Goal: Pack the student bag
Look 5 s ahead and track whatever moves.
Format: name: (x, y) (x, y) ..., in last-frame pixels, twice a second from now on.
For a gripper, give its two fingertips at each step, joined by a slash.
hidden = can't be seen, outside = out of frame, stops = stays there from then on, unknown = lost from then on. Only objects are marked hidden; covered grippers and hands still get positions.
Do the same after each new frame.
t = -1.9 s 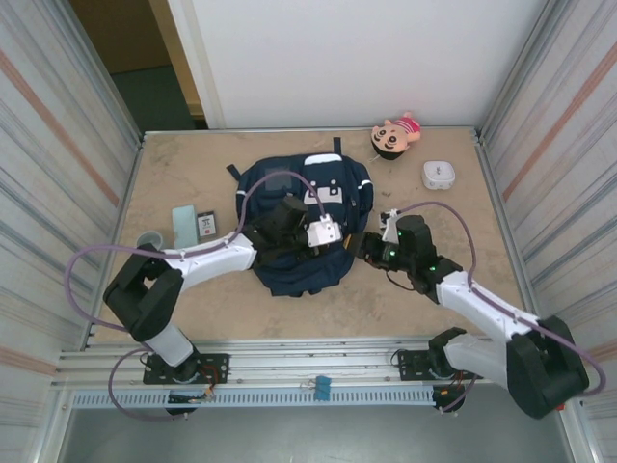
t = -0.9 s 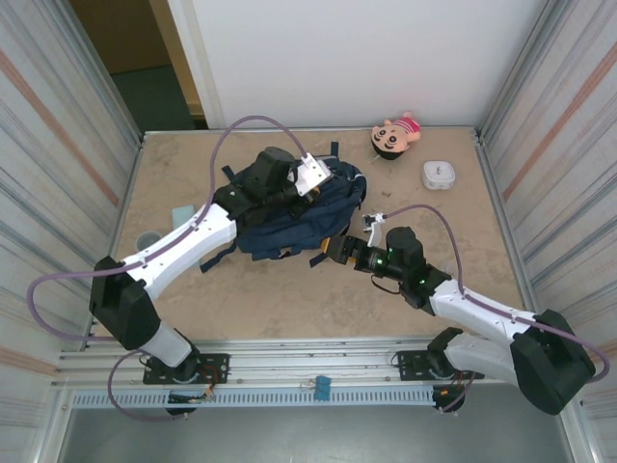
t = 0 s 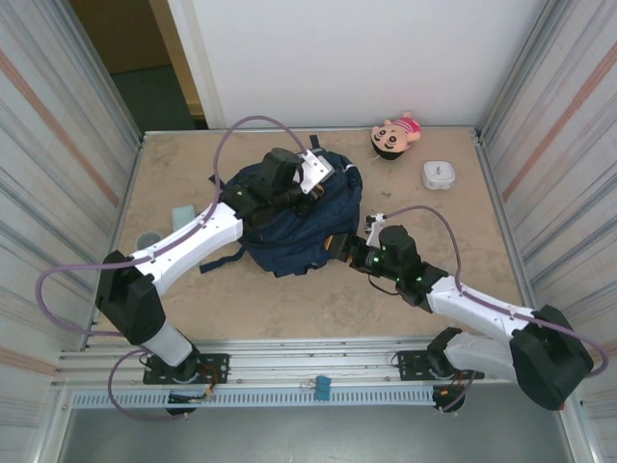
navy blue backpack: (300, 212) (305, 212) (308, 213) (299, 224) (297, 230) (297, 231) (297, 231) (298, 229) (299, 229) (300, 229) (305, 224)
robot's left gripper: (318, 184)/(319, 185) (329, 183)/(329, 184) (308, 188)/(309, 189) (304, 211)/(304, 212) (299, 212)/(299, 214) (299, 212)/(299, 214) (299, 211)/(299, 212) (299, 211)/(299, 213) (302, 209)/(302, 210) (304, 211)/(304, 212) (309, 207)/(309, 208)
robot's right gripper: (327, 241)/(338, 247) (328, 251)/(330, 253) (318, 265)/(334, 263) (355, 233)/(374, 228) (358, 202)/(368, 206) (353, 212)/(357, 213) (352, 211)/(356, 212) (356, 206)/(356, 207) (342, 215)/(342, 215) (340, 218)/(340, 218) (341, 222)/(341, 222)

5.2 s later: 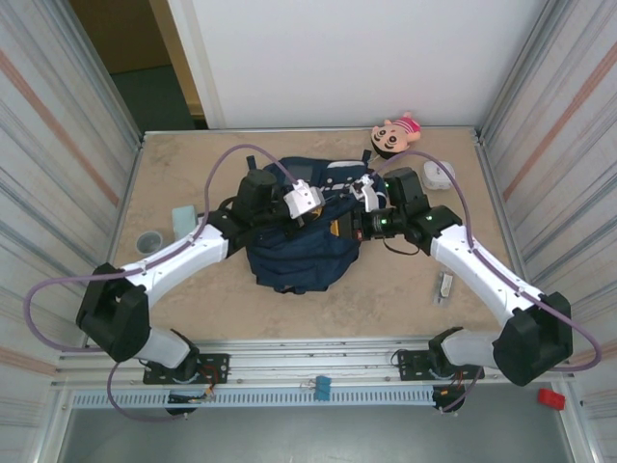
robot's left gripper: (318, 204)/(318, 205) (322, 202)/(323, 204) (320, 210)/(321, 211) (321, 214)/(322, 216) (297, 206)/(310, 215) (303, 242)/(319, 244) (313, 243)/(327, 244) (314, 243)/(317, 243) (306, 246)/(306, 246) (297, 245)/(297, 245) (306, 243)/(307, 243)
robot's right gripper: (332, 227)/(332, 227) (326, 227)/(336, 231) (344, 207)/(353, 221) (336, 200)/(340, 208) (330, 204)/(330, 205) (328, 205)/(328, 206) (325, 206)/(326, 208) (323, 206)/(324, 207) (330, 206)/(331, 207) (331, 195)/(338, 207) (322, 215)/(323, 216)

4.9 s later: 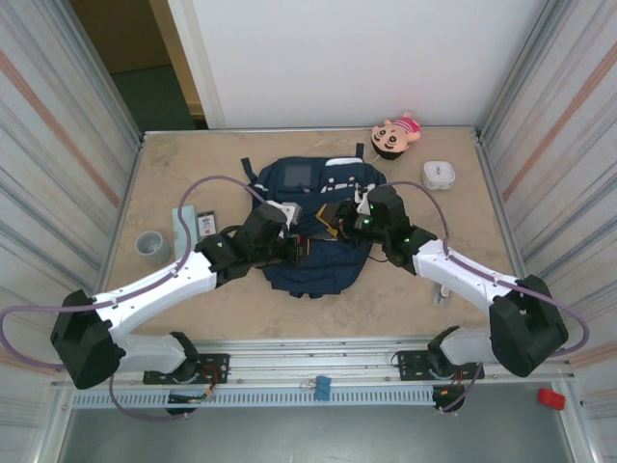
navy blue backpack: (315, 224) (324, 223) (331, 224) (334, 225) (333, 245) (333, 245) (326, 242) (324, 239) stops
robot's left gripper: (307, 244)/(307, 244) (301, 245)/(301, 245) (307, 244)/(307, 244) (292, 231)/(292, 231) (274, 215)/(274, 215) (249, 203)/(268, 200) (244, 209)/(263, 205) (252, 215)/(270, 209) (265, 222)/(283, 216) (196, 235)/(221, 219) (170, 256)/(199, 240)
robot's right gripper: (319, 212)/(323, 219) (347, 205)/(349, 209) (321, 216)/(331, 228) (334, 203)/(334, 204) (340, 195)/(341, 196) (321, 191)/(322, 191) (306, 194)/(307, 194) (328, 231)/(346, 240) (365, 217)/(386, 226) (349, 217)/(372, 223) (347, 217)/(369, 223)

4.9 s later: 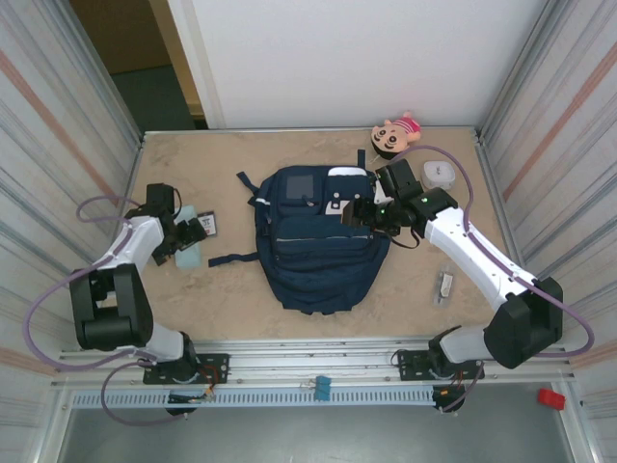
light blue pencil case: (186, 236) (186, 236) (199, 214) (224, 198) (267, 193) (307, 188) (331, 188) (388, 192) (401, 208) (373, 219) (336, 241)
robot's left gripper: (169, 253)/(198, 237) (172, 264)/(200, 252) (178, 258)/(198, 248) (229, 220)/(248, 224) (278, 220)/(293, 228) (286, 220)/(300, 227) (290, 220)/(305, 229) (309, 230)/(320, 259) (311, 235)/(317, 255) (311, 204)/(311, 205) (311, 196)/(312, 197)
robot's right gripper: (347, 217)/(369, 222) (347, 215)/(370, 221) (349, 213)/(371, 218) (346, 203)/(364, 209) (306, 211)/(324, 212) (299, 200)/(316, 203) (306, 197)/(312, 199) (387, 201)/(394, 202) (402, 217)/(410, 214) (381, 237)/(387, 229) (343, 243)/(343, 235)

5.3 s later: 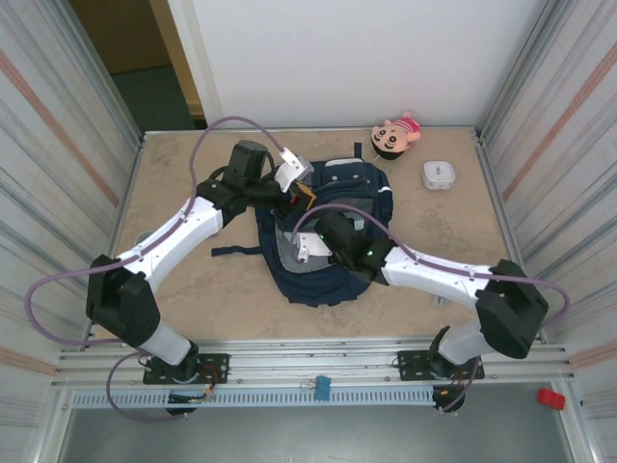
light blue pencil case: (335, 227) hidden hidden hidden (322, 206) stops
robot's left gripper: (315, 196)/(315, 197) (316, 189)/(316, 189) (308, 181)/(308, 181) (308, 191)/(309, 192) (309, 197)/(309, 197) (286, 187)/(298, 197) (205, 216)/(230, 208) (194, 221)/(219, 214) (194, 229)/(217, 222) (195, 228)/(214, 222) (201, 229)/(217, 223)
robot's right gripper: (331, 230)/(330, 221) (330, 214)/(330, 202) (320, 229)/(323, 206) (337, 236)/(352, 204) (334, 211)/(348, 179) (328, 189)/(329, 188) (326, 191)/(326, 190) (323, 196)/(323, 195) (322, 197)/(322, 195) (321, 198)/(321, 197) (325, 195)/(326, 194)

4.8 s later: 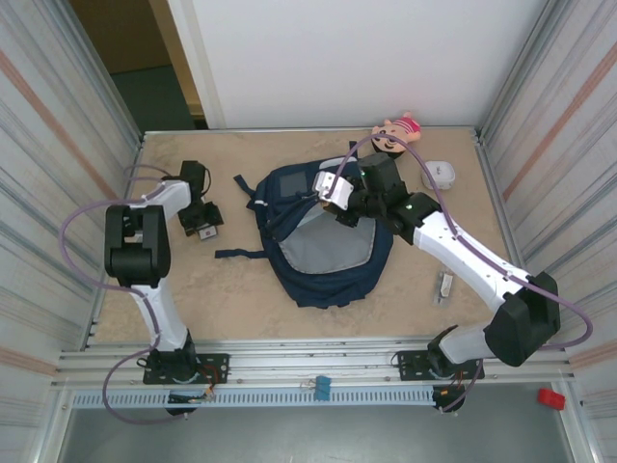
small black and white box: (206, 227) (230, 208) (279, 216) (308, 232) (321, 237) (331, 241) hidden hidden hidden hidden hidden
robot's left gripper: (198, 230)/(215, 224) (221, 205)/(239, 201) (273, 218)/(287, 228) (319, 230)/(325, 248) (328, 241)/(333, 257) (320, 224)/(332, 249) (268, 210)/(286, 234) (260, 213)/(269, 239) (264, 209)/(267, 236) (267, 205)/(265, 228) (268, 219)/(266, 233)
robot's right gripper: (323, 197)/(323, 196) (329, 191)/(330, 189) (336, 183)/(337, 182) (336, 181)/(337, 180) (335, 182)/(336, 181) (336, 179)/(337, 178) (339, 202)/(340, 201) (344, 269)/(346, 243) (322, 278)/(320, 253) (324, 271)/(324, 249) (325, 270)/(325, 249)

